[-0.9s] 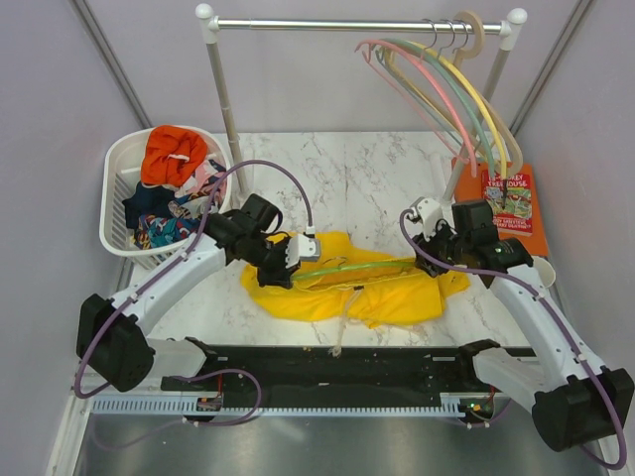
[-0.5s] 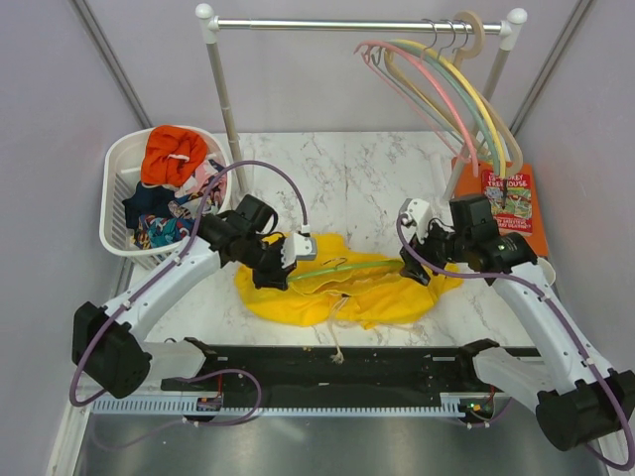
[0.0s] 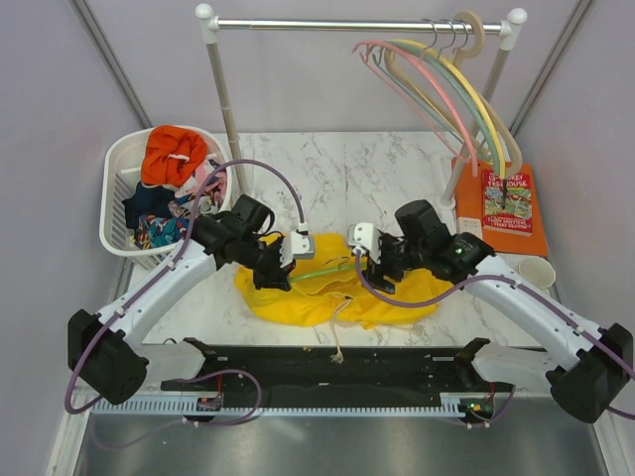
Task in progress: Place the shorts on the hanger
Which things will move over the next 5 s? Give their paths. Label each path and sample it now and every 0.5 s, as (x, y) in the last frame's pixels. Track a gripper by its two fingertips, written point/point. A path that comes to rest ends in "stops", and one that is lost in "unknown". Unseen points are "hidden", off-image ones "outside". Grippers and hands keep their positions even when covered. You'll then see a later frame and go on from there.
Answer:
yellow shorts: (343, 286) (342, 292) (351, 284) (341, 258) (329, 223) (312, 207) (309, 205) (306, 195) (303, 187) (287, 158) (280, 163)
green hanger: (343, 269) (341, 272) (342, 260) (351, 213) (342, 168) (326, 149) (317, 147) (310, 138) (297, 119) (273, 79) (257, 76)
robot's left gripper: (290, 285)/(290, 286) (286, 282)/(286, 285) (265, 259)/(269, 278) (264, 184)/(278, 210) (289, 182)/(303, 205) (323, 183)/(334, 191) (325, 184)/(335, 187) (326, 188)/(326, 188) (314, 165)/(314, 165) (294, 114)/(294, 114) (280, 91)/(280, 91)
robot's right gripper: (363, 284)/(366, 256) (346, 272)/(346, 272) (362, 260)/(362, 259) (361, 216)/(361, 215) (352, 171)/(353, 171) (332, 158)/(332, 158) (318, 157)/(319, 157) (310, 155)/(319, 155) (310, 128)/(351, 127) (342, 125)/(385, 126) (342, 129)/(385, 130)

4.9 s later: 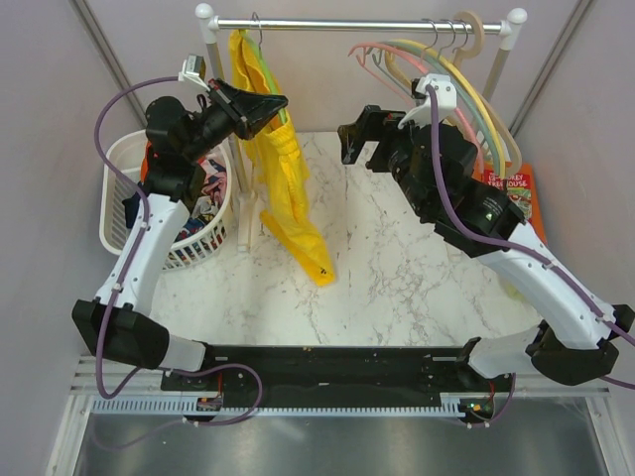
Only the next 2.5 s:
green hanger: (262, 76) (244, 76) (240, 78) (244, 81) stops
robot's left gripper: (284, 97)/(284, 97) (265, 83)/(265, 83) (249, 98)/(248, 85) (204, 121)/(210, 112) (199, 189)/(229, 199) (203, 247)/(233, 251)
robot's right gripper: (343, 127)/(386, 128) (341, 131)/(385, 132) (344, 141)/(387, 139) (360, 167)/(402, 158) (369, 214)/(405, 196) (417, 246)/(453, 231)

